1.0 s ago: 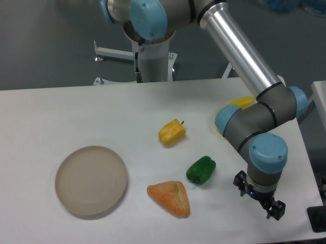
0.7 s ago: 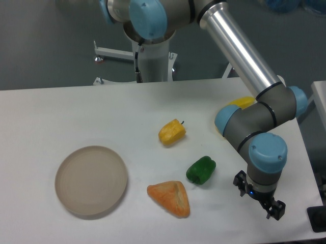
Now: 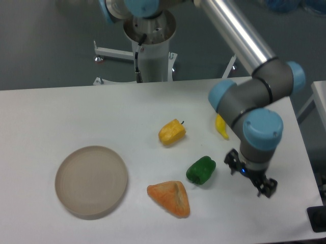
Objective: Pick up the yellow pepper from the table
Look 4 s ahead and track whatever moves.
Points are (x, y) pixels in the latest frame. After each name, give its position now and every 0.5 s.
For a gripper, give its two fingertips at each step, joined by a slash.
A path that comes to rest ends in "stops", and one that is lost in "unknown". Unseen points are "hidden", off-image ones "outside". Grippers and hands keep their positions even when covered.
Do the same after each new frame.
yellow bell pepper: (172, 133) (172, 133) (172, 133) (172, 133) (172, 133) (173, 135) (180, 141) (188, 153) (192, 159)
gripper: (260, 194)/(235, 174) (233, 154)/(211, 135) (199, 139)/(180, 120) (188, 136)/(171, 118) (185, 134)/(168, 116) (180, 133)/(172, 124) (188, 136)/(181, 129) (201, 156)/(192, 149) (201, 158)/(193, 150)

